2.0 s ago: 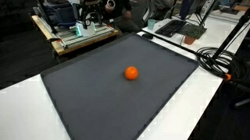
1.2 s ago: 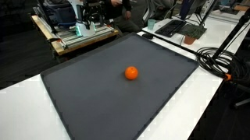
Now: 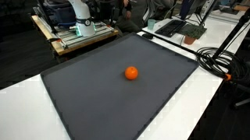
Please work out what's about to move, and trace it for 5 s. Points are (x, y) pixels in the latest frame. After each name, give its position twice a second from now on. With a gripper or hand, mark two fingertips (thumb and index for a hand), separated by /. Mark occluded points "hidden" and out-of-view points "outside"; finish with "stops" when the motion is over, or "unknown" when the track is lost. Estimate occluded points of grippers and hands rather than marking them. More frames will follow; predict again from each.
human hand on the left: outside (109, 6)/(111, 10) (115, 9)/(116, 13) (115, 7)/(116, 11) (114, 4)/(117, 9) (117, 14)/(118, 18) (115, 10)/(117, 14) outside outside outside outside
gripper: (113, 27)/(112, 25) (115, 29)/(111, 28) (119, 30)/(112, 28) (129, 32)/(118, 31) (133, 36)/(121, 35) (135, 40)/(122, 38) (136, 50)/(123, 47) (137, 50)/(124, 48) (137, 59)/(123, 55) (138, 65)/(125, 62) (141, 65)/(127, 64)

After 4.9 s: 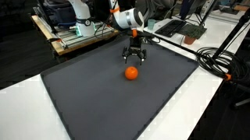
human hand on the left: outside outside outside outside outside (113, 19)/(114, 21) (113, 18)/(114, 21) (113, 17)/(114, 21) (113, 17)/(114, 20) (114, 13)/(115, 17) (114, 12)/(115, 16)
gripper: (141, 65)/(127, 63) (140, 65)/(126, 64) (141, 66)/(126, 65) (140, 69)/(126, 67) (141, 71)/(126, 69) (138, 73)/(127, 71) (138, 74)/(127, 72) (140, 72)/(128, 70) (141, 69)/(129, 67) stops

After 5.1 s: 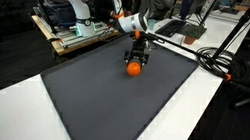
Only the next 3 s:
orange fruit: (134, 69) (133, 69) (132, 72) (128, 74) (126, 74) (125, 73) (125, 72)
gripper: (140, 69)/(128, 67) (140, 69)/(128, 67) (139, 72)/(127, 70) (139, 73)/(125, 70) (135, 64)/(121, 61) (136, 45)/(123, 45) (137, 24)/(126, 29)

